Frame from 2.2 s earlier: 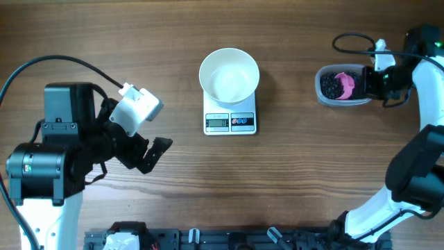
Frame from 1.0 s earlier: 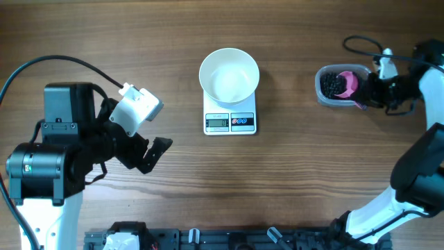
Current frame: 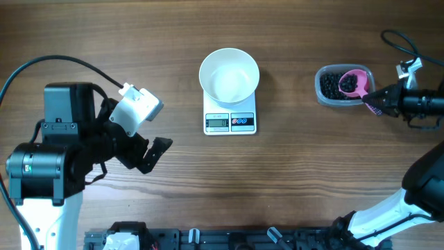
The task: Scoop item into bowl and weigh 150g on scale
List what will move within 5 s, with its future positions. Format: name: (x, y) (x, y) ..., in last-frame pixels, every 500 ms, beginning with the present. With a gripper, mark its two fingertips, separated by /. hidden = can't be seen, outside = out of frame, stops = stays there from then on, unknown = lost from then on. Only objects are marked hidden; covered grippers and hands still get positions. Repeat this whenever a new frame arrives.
pink plastic scoop: (356, 85) (355, 83) (355, 81) (326, 72) (277, 59) (236, 66) (237, 72) (240, 68) stops
robot's right gripper: (364, 99)/(364, 99) (365, 101)/(365, 101) (363, 96)/(363, 96) (346, 87)/(346, 87) (290, 73)/(290, 73) (249, 80)/(249, 80) (248, 83)/(249, 83) (252, 77)/(252, 77) stops

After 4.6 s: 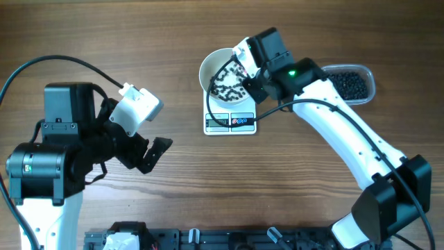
pink plastic scoop: (243, 70) (241, 71) (240, 72) hidden hidden hidden hidden hidden hidden (344, 90) (346, 90)
robot's right gripper: (257, 76)/(257, 76) (253, 79)/(253, 78) (251, 80)/(251, 80) (269, 74)/(269, 74) (354, 79)/(354, 78) (364, 100)/(365, 100) (362, 99)/(363, 98) (349, 102)/(350, 102) (342, 103)/(342, 103) (341, 105)/(341, 105) (347, 103)/(347, 103)

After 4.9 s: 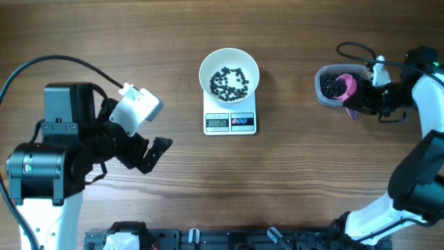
pink plastic scoop: (346, 91) (347, 88) (343, 84) (314, 78) (285, 73) (261, 68) (255, 64) (248, 59) (255, 56) (282, 54) (309, 52)
robot's right gripper: (345, 104)/(345, 104) (352, 101)/(352, 101) (346, 95)/(347, 95) (326, 90)/(326, 90) (299, 86)/(299, 86) (265, 88)/(265, 87) (255, 84)/(255, 84) (259, 75)/(260, 74) (259, 72)/(259, 71) (254, 74)/(255, 74) (282, 70)/(283, 70)

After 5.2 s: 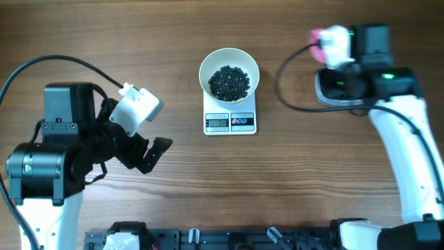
pink plastic scoop: (320, 51) (325, 66) (330, 80) (335, 90) (340, 91) (343, 93) (346, 94) stops
robot's right gripper: (329, 72)/(330, 72) (352, 102)/(352, 102) (346, 105)/(346, 105) (333, 106)/(334, 106) (343, 111)/(345, 111) (337, 111)/(352, 110) (336, 90)/(368, 98) (381, 81)/(407, 113) (343, 110)/(350, 140) (343, 107)/(343, 133) (342, 101)/(341, 119)

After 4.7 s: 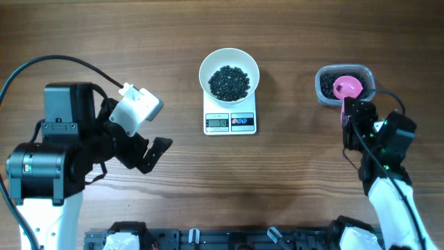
pink plastic scoop: (347, 94) (347, 94) (347, 94) (346, 93) (345, 93) (347, 91) (356, 83) (372, 62) (373, 12) (373, 38) (377, 83)
robot's right gripper: (347, 99)/(346, 120) (341, 102)/(339, 120) (344, 106)/(342, 116) (343, 107)/(343, 109) (342, 102)/(342, 103) (345, 100)/(345, 101) (351, 99)/(351, 100) (368, 79)/(367, 79) (372, 36)/(372, 36) (378, 63)/(379, 64) (381, 99)/(382, 99)

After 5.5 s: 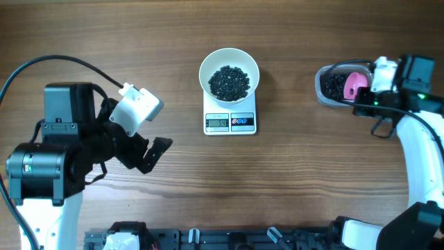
pink plastic scoop: (356, 88) (352, 85) hidden (341, 85) (341, 88) (340, 89) (338, 85) (338, 78) (311, 69) (258, 61) (253, 53)
robot's right gripper: (360, 100)/(361, 101) (359, 98)/(359, 98) (344, 102)/(344, 101) (343, 104)/(344, 104) (347, 106)/(348, 106) (337, 109)/(338, 109) (349, 107)/(349, 108) (347, 100)/(347, 100) (312, 89)/(312, 90) (261, 80)/(261, 80) (259, 76)/(259, 76)

